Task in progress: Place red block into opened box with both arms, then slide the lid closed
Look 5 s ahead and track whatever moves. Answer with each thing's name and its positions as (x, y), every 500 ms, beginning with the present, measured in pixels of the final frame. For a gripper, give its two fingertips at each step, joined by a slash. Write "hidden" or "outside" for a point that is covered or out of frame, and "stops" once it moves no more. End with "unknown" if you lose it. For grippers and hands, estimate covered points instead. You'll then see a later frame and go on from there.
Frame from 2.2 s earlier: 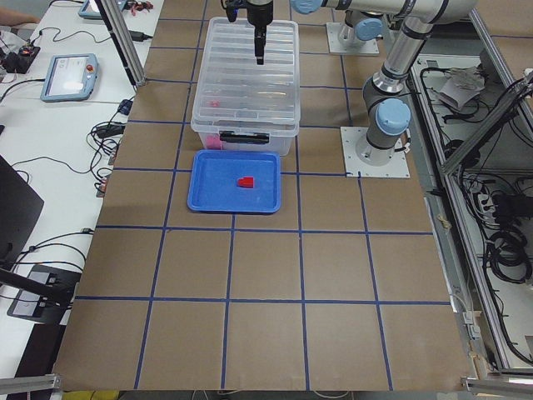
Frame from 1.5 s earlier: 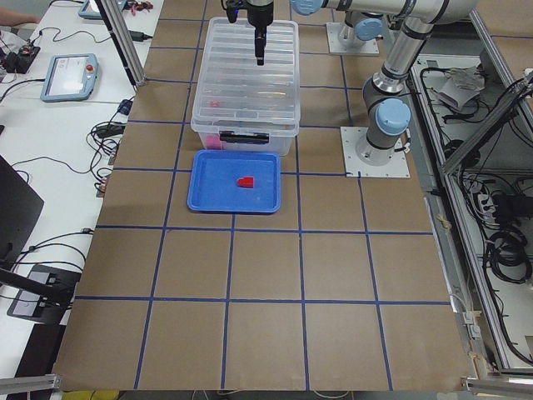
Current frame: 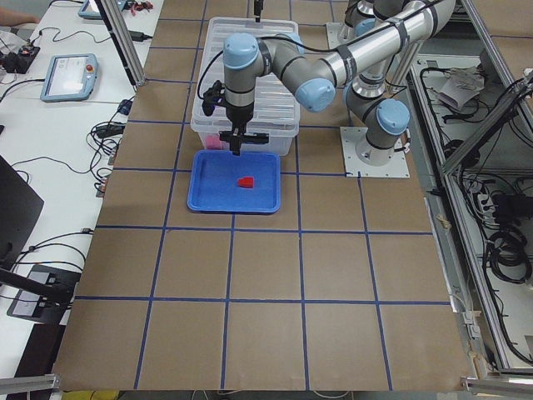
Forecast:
red block: (246, 182) (246, 182) (246, 182) (246, 182) (246, 183) (246, 184) (243, 181) (237, 175) (235, 155) (235, 124) (236, 96)
clear ribbed plastic lid: (249, 70) (249, 65) (250, 61) (250, 56) (251, 51) (251, 46) (252, 43) stops
robot's left gripper: (237, 154)/(243, 134) (238, 182)/(243, 161) (242, 188)/(245, 167) (247, 190)/(247, 168) (248, 192)/(248, 171) (249, 194)/(248, 175) (248, 189)/(247, 181) (240, 185)/(240, 177) (234, 154)/(234, 145) (232, 108)/(231, 100) (240, 103)/(240, 95)
robot's right gripper: (258, 23)/(261, 11) (256, 28)/(258, 16) (255, 21)/(257, 8) (254, 16)/(256, 2) (254, 12)/outside (255, 6)/outside (256, 1)/outside outside outside outside outside

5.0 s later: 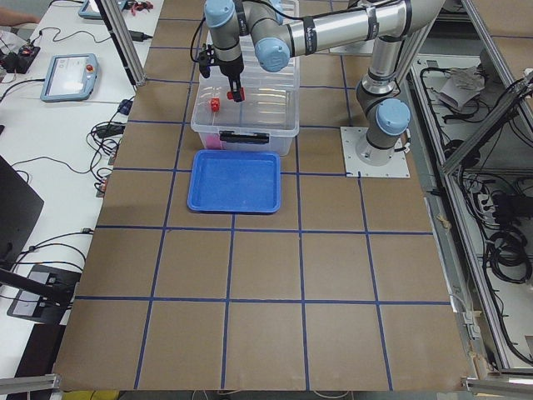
red block: (236, 95) (240, 105) (245, 115) (250, 125) hidden hidden hidden hidden hidden hidden hidden
robot's left gripper: (240, 102)/(239, 94) (245, 117)/(245, 110) (252, 126)/(251, 119) (254, 130)/(253, 124) (254, 134)/(254, 128) (256, 136)/(256, 130) (256, 139)/(254, 124) (254, 133)/(253, 115) (253, 110)/(251, 92) (255, 84)/(253, 66) (260, 69)/(261, 52)

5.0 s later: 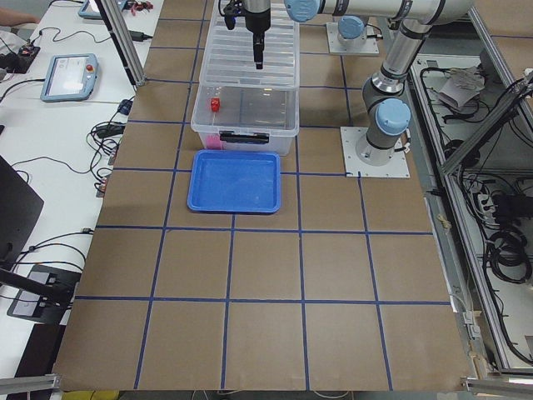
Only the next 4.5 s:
clear ribbed plastic lid: (252, 41) (251, 47) (250, 53) (250, 59) (249, 66) (249, 70) stops
robot's right gripper: outside outside (261, 6)/outside (260, 14)/(261, 4) (257, 22)/(260, 11) (254, 23)/(257, 13) outside outside stops

